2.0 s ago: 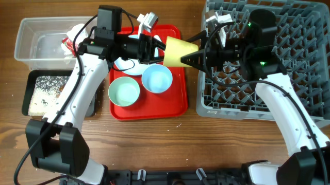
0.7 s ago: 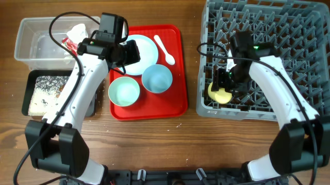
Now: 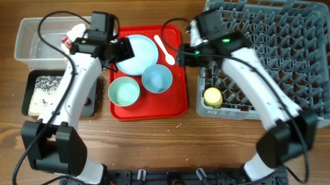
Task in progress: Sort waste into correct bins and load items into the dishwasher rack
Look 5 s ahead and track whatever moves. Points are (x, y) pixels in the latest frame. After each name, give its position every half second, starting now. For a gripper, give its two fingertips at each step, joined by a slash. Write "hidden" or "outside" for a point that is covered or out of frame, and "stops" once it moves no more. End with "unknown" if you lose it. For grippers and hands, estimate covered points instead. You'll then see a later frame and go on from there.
light blue bowl: (157, 79) (157, 79) (204, 50) (238, 30) (221, 49) (217, 53) stops
mint green bowl: (124, 91) (124, 91) (124, 91) (124, 91) (124, 91) (159, 68) (203, 38) (247, 8) (244, 9) (225, 21) (218, 25)
robot's left gripper: (115, 56)/(131, 50) (91, 60)/(113, 49) stops
robot's right gripper: (177, 60)/(190, 60) (171, 77)/(173, 77) (230, 32)/(230, 32) (246, 29)/(246, 29) (199, 52)/(222, 43) (142, 62)/(159, 59) (140, 88)/(140, 88) (258, 11)/(258, 11) outside (221, 13)/(237, 4) (178, 7)/(206, 4)

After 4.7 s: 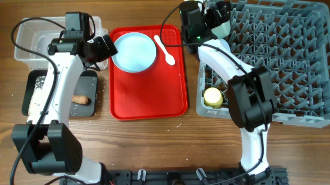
light blue plate: (134, 52) (134, 52) (142, 43) (206, 27) (250, 27) (249, 32) stops
white plastic spoon: (164, 50) (164, 50) (164, 50) (164, 50) (164, 50) (164, 50) (164, 50) (163, 50) (223, 54) (255, 66) (251, 87)
robot's right gripper: (210, 12)/(230, 3) (153, 34)/(170, 35) (152, 60)/(153, 60) outside (280, 23)/(280, 23) (221, 8)/(250, 8) (162, 52)/(172, 50) (163, 51)/(164, 51) (184, 34)/(184, 34) (255, 73)/(255, 73) (255, 60)/(281, 76)

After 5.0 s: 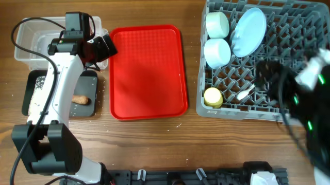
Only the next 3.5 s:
robot's left gripper: (90, 61)/(113, 49) (90, 60)/(113, 49) (90, 60)/(113, 49) (90, 60)/(113, 49) (77, 72)/(102, 65) (79, 102)/(103, 95) stops
robot's right gripper: (258, 64)/(285, 78) (266, 78)/(305, 78) (238, 94)/(266, 92) stops

